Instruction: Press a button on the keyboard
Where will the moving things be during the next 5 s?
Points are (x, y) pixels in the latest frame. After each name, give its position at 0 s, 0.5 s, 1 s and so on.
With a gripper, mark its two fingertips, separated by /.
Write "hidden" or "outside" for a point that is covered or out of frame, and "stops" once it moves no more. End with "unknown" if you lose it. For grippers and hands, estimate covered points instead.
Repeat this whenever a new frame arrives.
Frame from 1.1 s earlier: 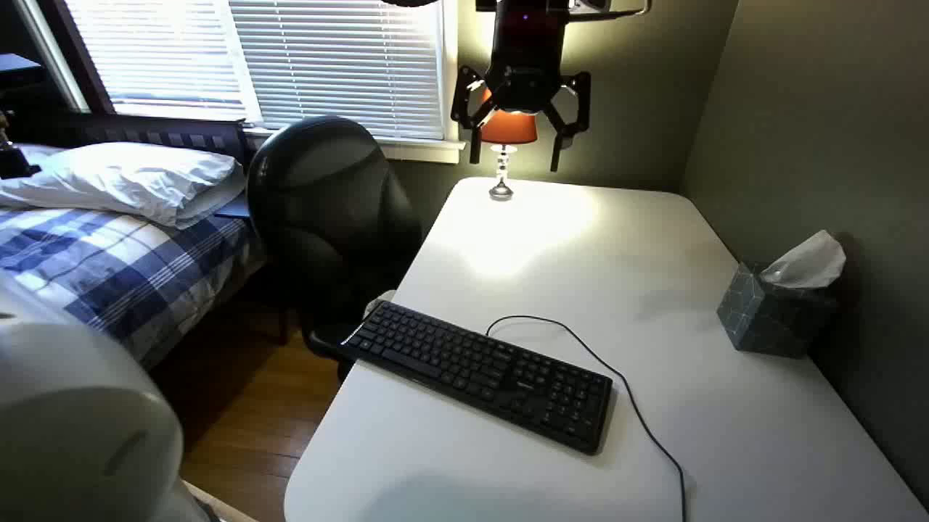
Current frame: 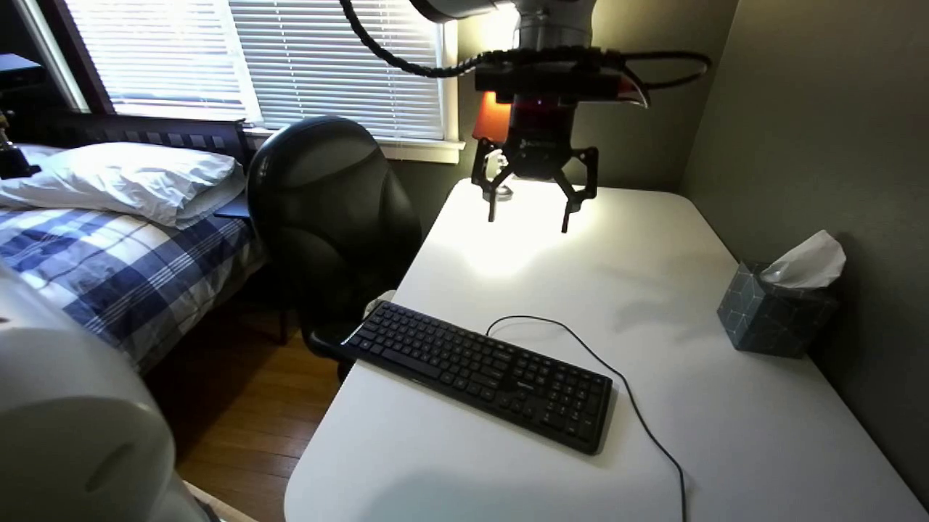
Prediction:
gripper: (564, 233)/(497, 224) (573, 290)/(509, 281) (574, 345)/(511, 328) (560, 384)/(516, 366) (543, 392)/(533, 387) (540, 400)/(539, 400) (544, 404)/(543, 404) stops

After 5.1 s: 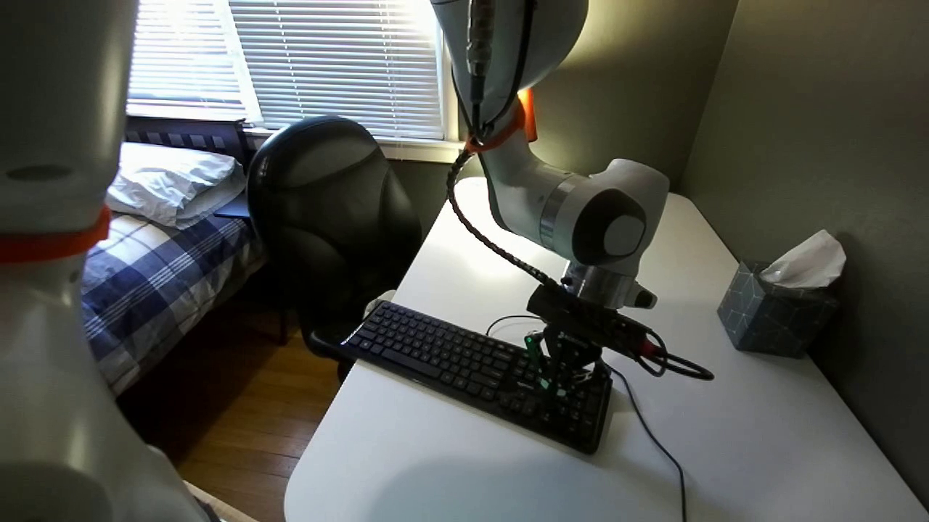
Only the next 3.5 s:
gripper: (548, 405)/(548, 405) (549, 407)/(548, 406) (550, 407)/(549, 407) (550, 406)/(549, 406) (553, 399)/(553, 399) (571, 398)/(543, 383) (593, 392)/(536, 363) (601, 386)/(542, 357)

